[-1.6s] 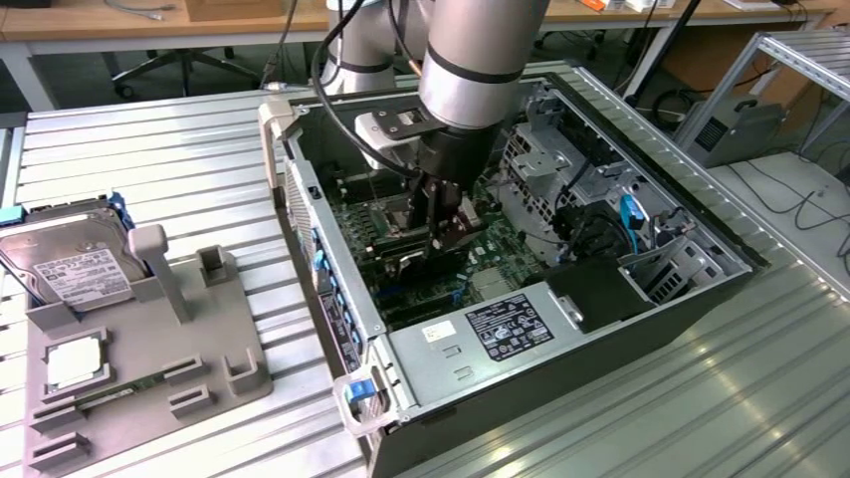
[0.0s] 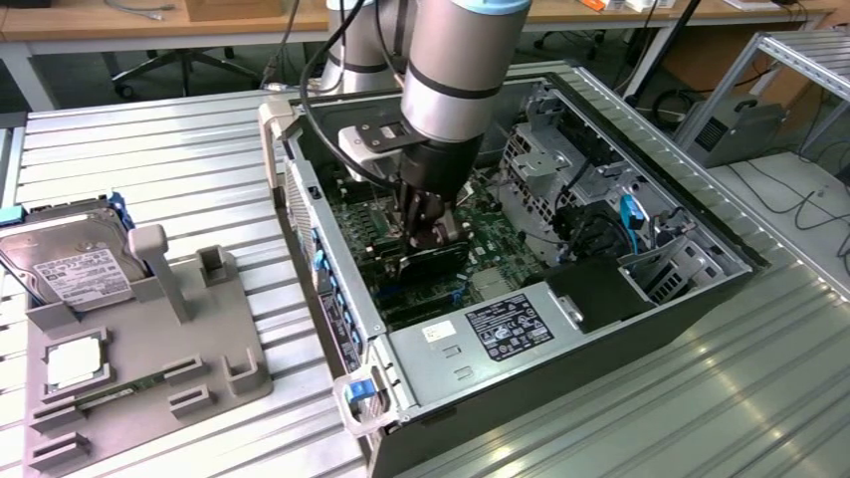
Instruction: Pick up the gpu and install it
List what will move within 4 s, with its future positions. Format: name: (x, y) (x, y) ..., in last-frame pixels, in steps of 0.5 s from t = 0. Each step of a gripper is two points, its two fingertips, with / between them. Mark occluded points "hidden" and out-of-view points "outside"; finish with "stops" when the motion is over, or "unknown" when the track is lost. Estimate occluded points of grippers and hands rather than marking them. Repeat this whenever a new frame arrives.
gripper: (410, 247)/(411, 248) (410, 249)/(410, 249) (409, 251)/(410, 251) (409, 251)/(409, 251) (410, 246)/(410, 246) (412, 240)/(412, 240) (418, 235)/(419, 235) stops

